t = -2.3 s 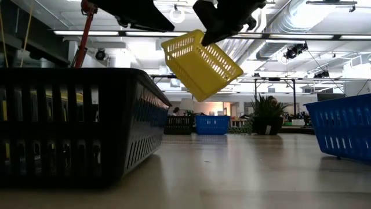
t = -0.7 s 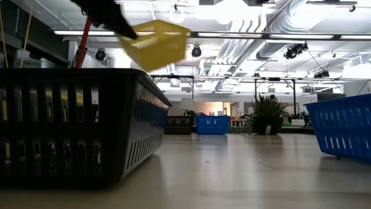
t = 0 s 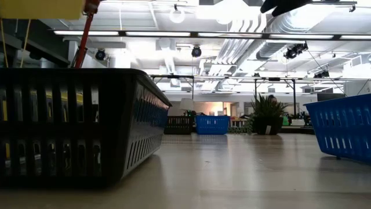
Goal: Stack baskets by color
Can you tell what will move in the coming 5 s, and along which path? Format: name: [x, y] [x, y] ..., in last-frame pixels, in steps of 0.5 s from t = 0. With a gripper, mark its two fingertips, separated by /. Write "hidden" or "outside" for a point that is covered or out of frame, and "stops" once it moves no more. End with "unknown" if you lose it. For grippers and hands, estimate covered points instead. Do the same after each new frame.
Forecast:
yellow plastic basket: [35, 3] [22, 20] [21, 31] [36, 30] [41, 35] [38, 43] [35, 43] [33, 55] [31, 68] [30, 73] [30, 73]
robot's left gripper: outside outside outside outside [21, 10]/[21, 10] [6, 7]/[6, 7] [1, 8]/[1, 8] outside outside outside [77, 18]/[77, 18]

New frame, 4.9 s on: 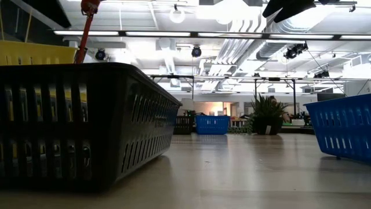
black plastic basket: [83, 125] [83, 125] [83, 125] [83, 125] [83, 125] [83, 125] [83, 125] [83, 125] [95, 124] [109, 122] [121, 121]
robot's left gripper: [72, 13]/[72, 13] [98, 17]/[98, 17] [75, 44]/[75, 44] [57, 56]/[57, 56] [20, 32]/[20, 32] [39, 19]/[39, 19] outside [62, 24]/[62, 24] [74, 51]/[74, 51] [75, 38]/[75, 38] outside

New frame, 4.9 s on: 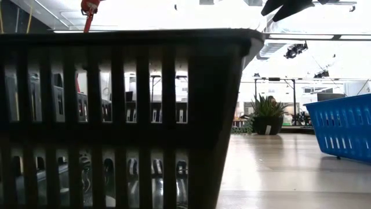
yellow plastic basket: hidden hidden hidden hidden hidden [35, 100] [46, 108] stops
robot's left gripper: outside outside outside outside outside outside outside outside outside outside [89, 84]/[77, 88]

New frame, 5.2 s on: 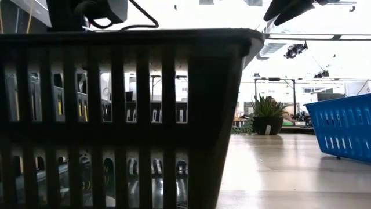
yellow plastic basket: [48, 110] [48, 110] [38, 80] [9, 1] [10, 2] [12, 3] [10, 20] [8, 38] [6, 55] stops
robot's left gripper: [92, 93]/[82, 97] [81, 103]/[73, 106] [103, 63]/[103, 63] outside outside outside outside outside outside outside outside

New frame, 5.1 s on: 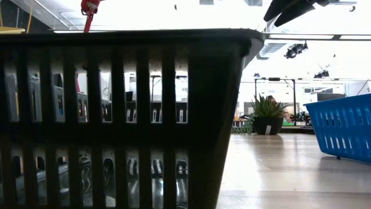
robot's left gripper: outside outside [12, 33]/[12, 33] outside outside outside [19, 5]/[19, 5] [71, 66]/[71, 66] [69, 82]/[69, 80] [53, 98]/[50, 100] [41, 111]/[39, 113]
robot's right gripper: [265, 20]/[275, 25] [265, 20]/[275, 24] [265, 20]/[275, 25] [272, 27]/[282, 31] [273, 30]/[282, 33] [271, 35]/[280, 36] [275, 38]/[282, 38] stops

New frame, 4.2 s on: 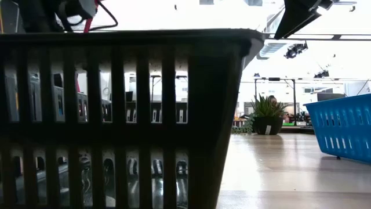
robot's left gripper: [64, 88]/[63, 86] [45, 104]/[39, 108] [53, 104]/[52, 104] [142, 37]/[142, 37] [197, 78]/[197, 78] [217, 67]/[217, 67] [219, 95]/[219, 95] [216, 94]/[216, 95] [215, 86]/[217, 91] [217, 67]/[221, 66] [214, 33]/[218, 27]
robot's right gripper: [276, 39]/[283, 37] [276, 39]/[283, 38] [275, 38]/[283, 37] [270, 34]/[279, 34] [264, 20]/[274, 19] [262, 18]/[273, 19] [260, 17]/[272, 19] [260, 17]/[272, 19] [260, 17]/[272, 19] [261, 18]/[273, 20] [262, 20]/[273, 22]

